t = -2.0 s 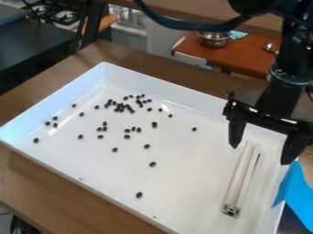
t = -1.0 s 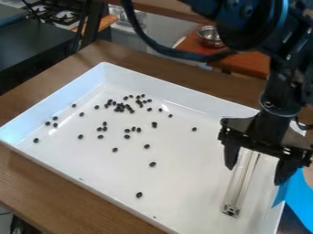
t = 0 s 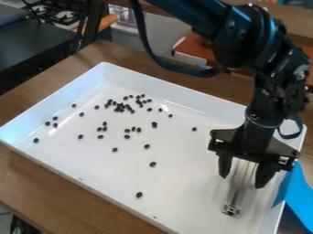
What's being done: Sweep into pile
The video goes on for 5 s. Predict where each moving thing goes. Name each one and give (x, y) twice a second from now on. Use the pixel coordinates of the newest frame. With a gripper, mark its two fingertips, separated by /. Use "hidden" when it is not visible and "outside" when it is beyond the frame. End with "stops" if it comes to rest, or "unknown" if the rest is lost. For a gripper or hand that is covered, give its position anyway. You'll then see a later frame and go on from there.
silver aluminium bar: (242, 179) (230, 176) (197, 160) (147, 140) (101, 123) (111, 128) (143, 141) (169, 145) (160, 126) (129, 114) (100, 105)
black beans: (117, 119) (117, 119) (116, 119) (109, 117) (99, 116) (92, 119) (86, 124) (86, 123) (92, 115) (88, 113) (85, 111)
white plastic tray: (160, 151) (160, 151) (159, 150) (158, 150) (158, 150) (156, 152) (153, 155) (155, 154) (163, 149) stops
black robot gripper: (224, 178)/(258, 188) (217, 178)/(241, 185) (184, 161)/(205, 170) (138, 141)/(156, 149) (93, 124)/(109, 131) (103, 129)/(120, 135) (136, 142)/(154, 148) (159, 146)/(178, 152) (151, 127)/(168, 132) (120, 114)/(137, 118) (91, 104)/(108, 108)

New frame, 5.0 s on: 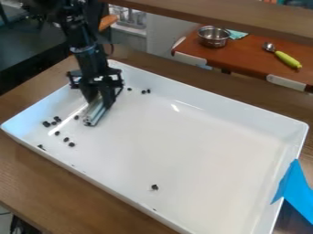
silver aluminium bar: (100, 105) (115, 104) (151, 137) (186, 169) (194, 185) (158, 172) (123, 155) (101, 141) (77, 123) (65, 116) (94, 105)
black beans: (85, 111) (84, 111) (84, 111) (84, 111) (84, 111) (84, 111) (81, 111) (81, 110) (80, 108) (76, 109) (72, 114)
black robot gripper: (91, 104)/(108, 108) (103, 104)/(123, 109) (139, 138)/(161, 144) (175, 172)/(198, 179) (181, 187)/(204, 195) (143, 173)/(165, 181) (110, 156)/(129, 165) (90, 141)/(107, 151) (65, 121)/(82, 132) (51, 113)/(69, 124) (82, 104)/(101, 110)

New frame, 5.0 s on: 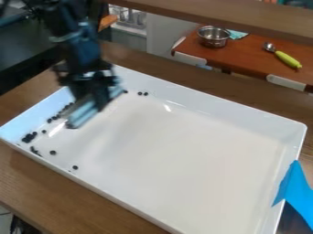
silver aluminium bar: (94, 105) (153, 115) (140, 109) (127, 102) (111, 98) (119, 97) (118, 118) (99, 135) (71, 120) (66, 112) (112, 107)
black beans: (72, 114) (73, 113) (75, 110) (78, 108) (79, 106) stops
white plastic tray: (160, 151) (161, 151) (164, 149) (166, 148) stops
black robot gripper: (82, 104)/(101, 110) (141, 115)/(159, 121) (128, 109)/(147, 114) (115, 102)/(134, 108) (99, 97)/(118, 103) (107, 97)/(126, 103) (106, 119)/(126, 126) (87, 135)/(105, 144) (60, 120)/(78, 129) (54, 111)/(73, 120) (97, 108)/(117, 116)

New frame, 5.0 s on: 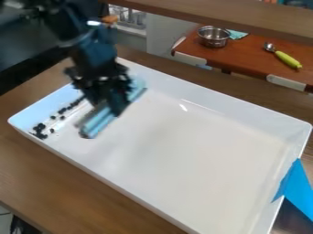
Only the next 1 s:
silver aluminium bar: (112, 107) (164, 139) (217, 171)
black robot gripper: (97, 108)/(117, 116) (150, 142)/(173, 151) (202, 176)/(229, 185)

